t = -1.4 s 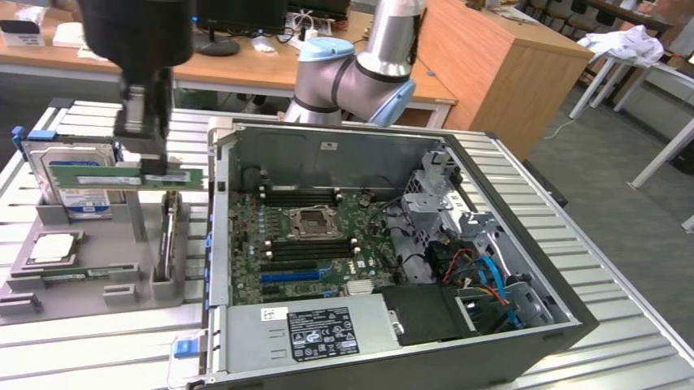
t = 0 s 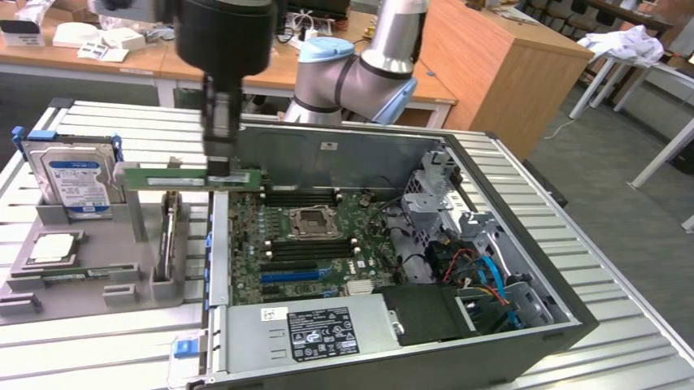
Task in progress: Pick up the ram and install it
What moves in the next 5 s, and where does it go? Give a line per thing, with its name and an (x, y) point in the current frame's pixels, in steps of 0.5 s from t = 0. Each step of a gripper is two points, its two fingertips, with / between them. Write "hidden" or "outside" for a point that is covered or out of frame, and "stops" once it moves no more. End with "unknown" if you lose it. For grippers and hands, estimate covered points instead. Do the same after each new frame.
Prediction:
green RAM stick: (193, 180) (215, 180) (234, 180) (252, 181) (268, 181) (284, 182) (300, 182) (307, 182) (313, 181) (320, 181) (326, 181)
gripper: (219, 170)/(219, 171) (240, 171)/(240, 172) (259, 171)/(259, 172) (277, 172)/(277, 173) (294, 172)/(294, 173) (308, 173)/(309, 173) (324, 173)/(324, 174) (338, 173)/(339, 174) (348, 174)/(348, 175) stops

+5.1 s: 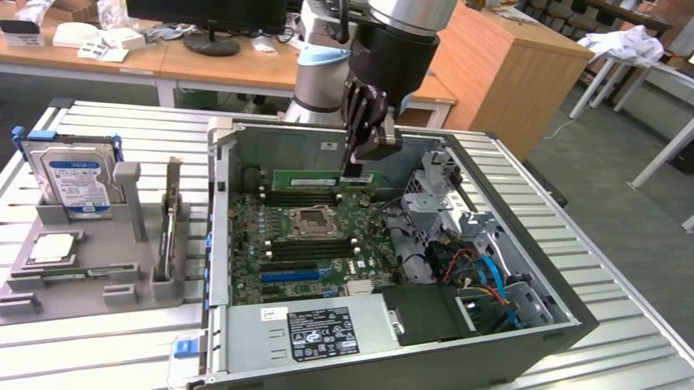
green RAM stick: (327, 181) (326, 177) (325, 173) (323, 170) (322, 165) (320, 162) (319, 160) (324, 160) (330, 160) (336, 160) (338, 160)
gripper: (348, 172)/(348, 173) (347, 168)/(347, 169) (345, 165)/(345, 165) (343, 161)/(343, 161) (341, 157)/(341, 158) (339, 153)/(339, 154) (338, 152)/(338, 153) (341, 152)/(341, 153) (348, 152)/(348, 153) (356, 153)/(356, 153) (357, 153)/(357, 153)

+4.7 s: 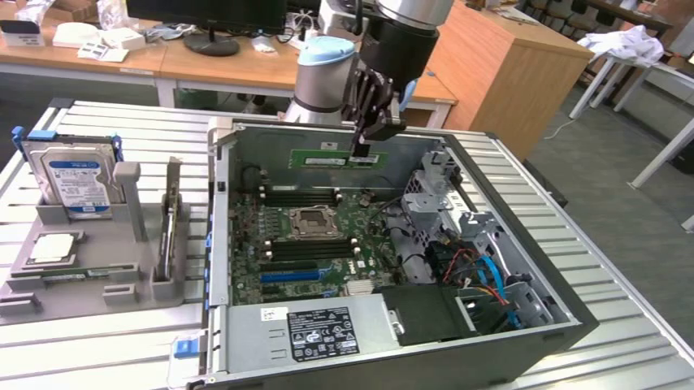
green RAM stick: (338, 160) (339, 161) (339, 161) (339, 162) (339, 163) (339, 166) (338, 168) (337, 170) stops
gripper: (357, 153)/(357, 153) (357, 153)/(357, 154) (357, 154)/(357, 155) (357, 155)/(358, 155) (357, 155)/(358, 156) (357, 158)/(357, 159) (356, 161)/(356, 161) (355, 164)/(355, 165) stops

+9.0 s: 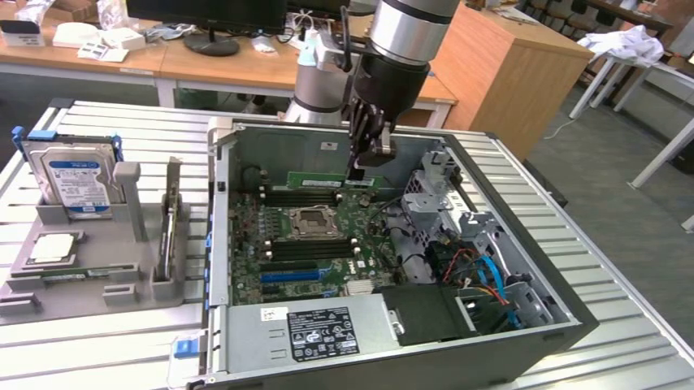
green RAM stick: (334, 181) (332, 186) (331, 190) (329, 195) (328, 199) (326, 205) (325, 207) (324, 211) (322, 214) (321, 218) (320, 221)
gripper: (352, 176)/(353, 177) (351, 180)/(352, 180) (350, 185)/(350, 185) (349, 190)/(349, 190) (347, 194)/(347, 195) (346, 199)/(346, 199) (345, 202)/(345, 203) (344, 206)/(344, 207) (343, 210)/(343, 210) (342, 213)/(342, 214) (341, 216)/(341, 217)

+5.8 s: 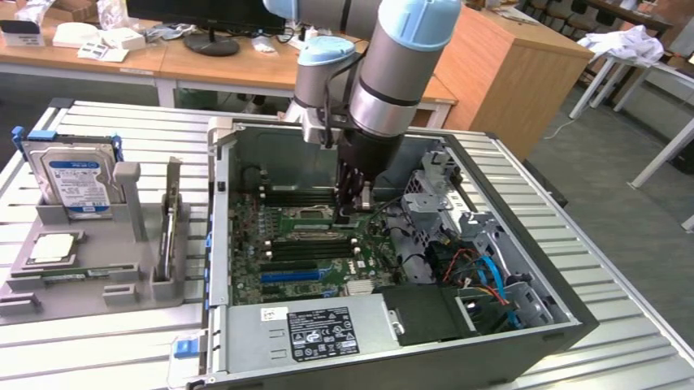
green RAM stick: (319, 225) (318, 228) (317, 231) (316, 233) (316, 236) stops
gripper: (339, 221)/(340, 222) (338, 224)/(339, 225) (338, 227)/(338, 227) (337, 229)/(337, 230) (336, 231)/(336, 232) stops

